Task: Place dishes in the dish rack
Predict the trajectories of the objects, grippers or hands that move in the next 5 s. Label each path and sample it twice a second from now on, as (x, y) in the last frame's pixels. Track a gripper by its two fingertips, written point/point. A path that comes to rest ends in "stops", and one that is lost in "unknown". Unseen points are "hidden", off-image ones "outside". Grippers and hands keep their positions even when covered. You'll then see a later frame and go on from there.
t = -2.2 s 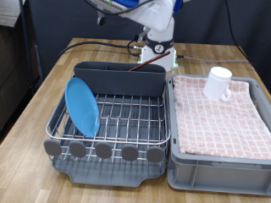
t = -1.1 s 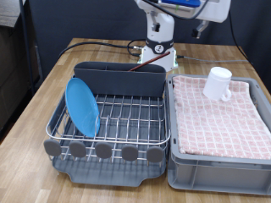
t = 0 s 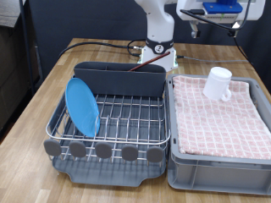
gripper: (196, 37)/(227, 37) (212, 38)/(240, 37) (215, 39)/(243, 37) (220, 38)/(246, 37) (223, 52)/(249, 50) (229, 64)/(253, 61) (226, 64)/(250, 61) (227, 74)/(251, 71) (226, 84)/(250, 81) (222, 90)/(244, 86) (218, 93)/(239, 89)

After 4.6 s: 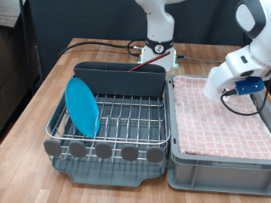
white mug: (218, 84) (218, 84) (218, 84) (218, 84) hidden hidden hidden (200, 74) (188, 80) (186, 82) (182, 94)
gripper: (221, 91)/(243, 87) (217, 94)/(238, 90) (215, 96)/(234, 92) (221, 95)/(227, 94) (222, 89)/(224, 89) (223, 79)/(226, 79) (222, 75)/(225, 75) (205, 79)/(208, 79) (190, 84)/(193, 85) (188, 85)/(191, 86) (182, 91)/(185, 92)

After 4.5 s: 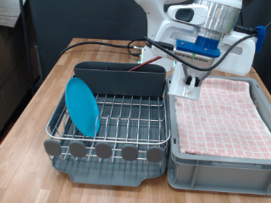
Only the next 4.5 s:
white mug: (186, 82) (182, 94) (177, 106) (173, 119) (165, 133) (160, 145) (159, 154) (156, 160) (155, 165) (155, 165)
gripper: (188, 85)/(191, 86) (182, 91)/(185, 92) (179, 108)/(182, 109) (175, 123)/(179, 124) (167, 137)/(171, 137) (160, 149)/(163, 149) (161, 158)/(164, 158) (159, 163)/(168, 164) (159, 143)/(192, 146) (165, 124)/(204, 128)

